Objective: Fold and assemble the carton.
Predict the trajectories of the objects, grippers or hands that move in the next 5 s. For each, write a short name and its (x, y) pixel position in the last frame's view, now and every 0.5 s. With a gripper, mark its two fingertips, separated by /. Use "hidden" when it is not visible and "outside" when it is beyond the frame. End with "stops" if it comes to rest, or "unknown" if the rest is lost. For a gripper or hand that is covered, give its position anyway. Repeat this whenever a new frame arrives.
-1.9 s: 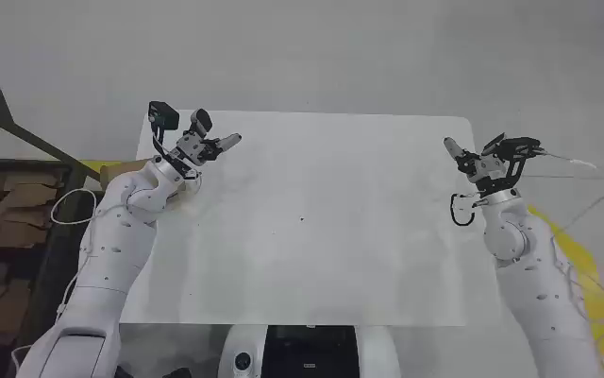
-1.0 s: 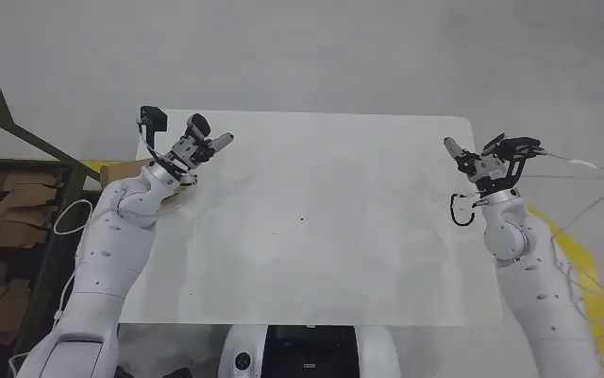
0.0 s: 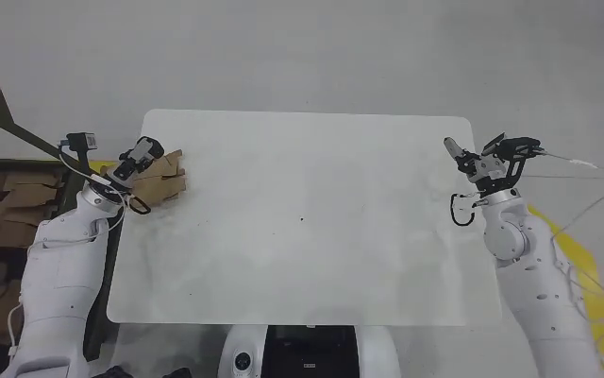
brown cardboard carton: (144, 179) (144, 179) (144, 179) (144, 179) (144, 179) (145, 178) (145, 178) (140, 169) (133, 151) (180, 133) (244, 143)
robot's left gripper: (156, 141)/(148, 141) (153, 136)/(140, 130) (96, 160)/(68, 148) (74, 184)/(37, 167) (104, 201)/(81, 175) (124, 195)/(109, 168) (120, 181)/(112, 168) (107, 166)/(107, 165) (94, 146)/(94, 145) (148, 110)/(148, 110) (221, 113)/(221, 113)

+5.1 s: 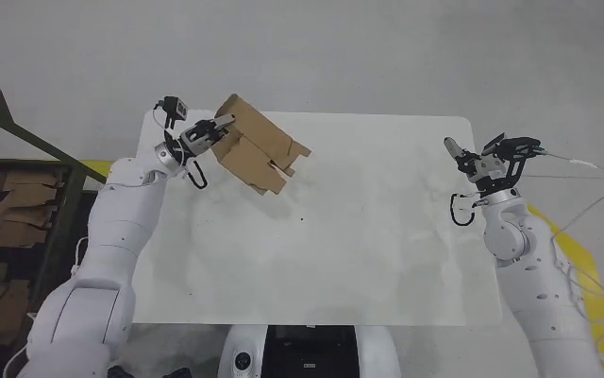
brown cardboard carton: (258, 146) (307, 176) (324, 192) (322, 189) (322, 188) (322, 188) (322, 188) (322, 188) (322, 188) (321, 188) (342, 171)
robot's left gripper: (235, 116)/(235, 116) (300, 142)/(300, 142) (309, 150)/(310, 150) (310, 150)/(310, 150) (310, 150)/(310, 150) (310, 150)/(310, 150) (310, 150)/(310, 150) (310, 150)/(310, 150) (310, 150)/(310, 150) (310, 150)/(310, 150) (303, 155)/(304, 148)
robot's right gripper: (444, 140)/(492, 134) (444, 140)/(492, 134) (444, 140)/(492, 134) (444, 140)/(492, 134) (439, 143)/(485, 136) (400, 172)/(423, 149) (370, 198)/(368, 182) (358, 197)/(350, 193) (349, 193)/(345, 192) (340, 196)/(340, 196) (360, 182)/(359, 182)

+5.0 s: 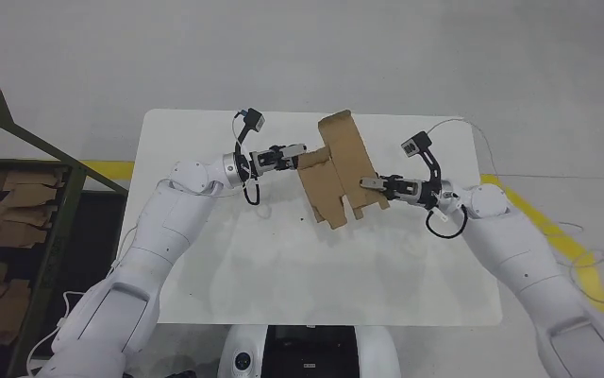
brown cardboard carton: (342, 171) (352, 159) (354, 155) (348, 153) (350, 151) (348, 158) (342, 165) (335, 173) (335, 185) (337, 197) (344, 186)
robot's left gripper: (303, 155)/(304, 148) (302, 155)/(303, 148) (302, 155)/(303, 148) (304, 157)/(307, 150) (309, 168)/(311, 161) (318, 168)/(319, 162) (324, 163)/(324, 163) (312, 167)/(312, 167) (314, 192)/(314, 191) (314, 196)/(314, 196) (313, 178)/(311, 173)
robot's right gripper: (360, 182)/(359, 182) (368, 175)/(368, 176) (367, 170)/(367, 170) (358, 171)/(358, 171) (359, 168)/(359, 168) (357, 174)/(357, 174) (352, 177)/(352, 177) (386, 162)/(368, 181) (376, 172)/(359, 194) (357, 188)/(352, 197) (359, 189)/(359, 190)

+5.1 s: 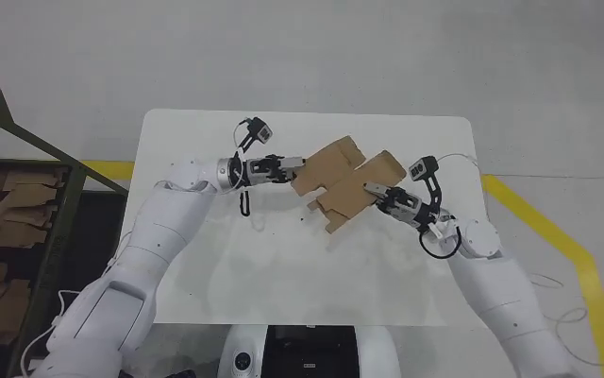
brown cardboard carton: (346, 182) (349, 180) (348, 180) (347, 181) (342, 185) (337, 190) (337, 195) (340, 195) (344, 193) (349, 190) (351, 189)
robot's left gripper: (309, 170)/(303, 160) (311, 171)/(301, 162) (315, 169)/(309, 161) (321, 164)/(321, 161) (314, 158)/(314, 158) (316, 169)/(316, 169) (318, 175)/(318, 175) (319, 173)/(319, 171) (312, 178)/(305, 163) stops
robot's right gripper: (364, 184)/(363, 185) (361, 189)/(361, 189) (357, 192)/(356, 192) (356, 191)/(356, 192) (390, 183)/(370, 193) (389, 193)/(370, 201) (367, 200)/(361, 206) (363, 206)/(363, 206) (367, 207)/(367, 208) (372, 203)/(372, 203) (374, 201)/(374, 201)

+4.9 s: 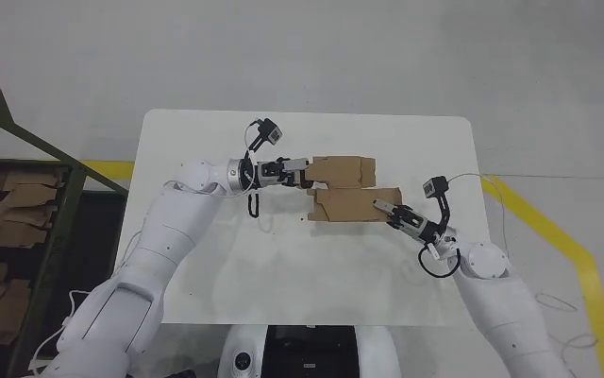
brown cardboard carton: (351, 189) (351, 189) (350, 188) (345, 190) (343, 191) (344, 190) (346, 189) (346, 189) (340, 187) (333, 196) (336, 207)
robot's left gripper: (314, 176)/(307, 162) (312, 171)/(306, 160) (316, 172)/(309, 162) (317, 169)/(313, 160) (317, 169)/(316, 160) (320, 168)/(323, 163) (321, 165)/(323, 163) (323, 167)/(323, 167) (321, 166)/(321, 166) (324, 175)/(324, 175) (327, 184)/(327, 184)
robot's right gripper: (373, 201)/(373, 201) (375, 200)/(375, 201) (374, 200)/(374, 200) (371, 201)/(371, 201) (367, 203)/(367, 203) (370, 202)/(370, 202) (370, 202)/(370, 202) (373, 201)/(372, 201) (404, 186)/(385, 196) (410, 191)/(381, 196) (391, 197)/(365, 200)

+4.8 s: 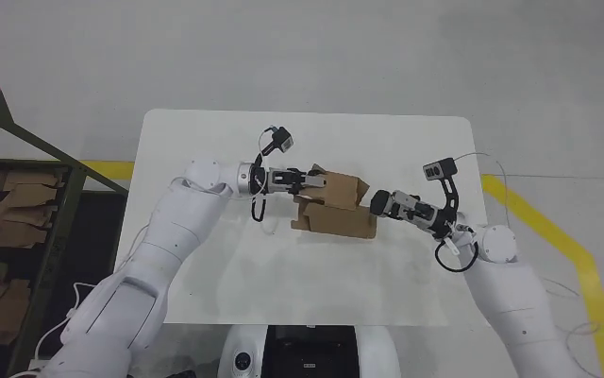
robot's left gripper: (327, 183)/(327, 183) (330, 189)/(330, 189) (331, 188)/(331, 188) (330, 189)/(330, 189) (329, 190)/(329, 190) (324, 193)/(321, 182) (320, 193)/(306, 177) (330, 193)/(314, 177) (339, 198)/(330, 185) (339, 195)/(332, 184) (326, 181)/(311, 169)
robot's right gripper: (396, 195)/(370, 199) (385, 196)/(361, 200) (374, 195)/(355, 200) (359, 196)/(349, 200) (350, 200)/(350, 200) (351, 199)/(350, 199) (350, 197)/(350, 197) (345, 199)/(345, 199) (343, 200)/(343, 200) (346, 199)/(346, 200) (354, 196)/(354, 196)

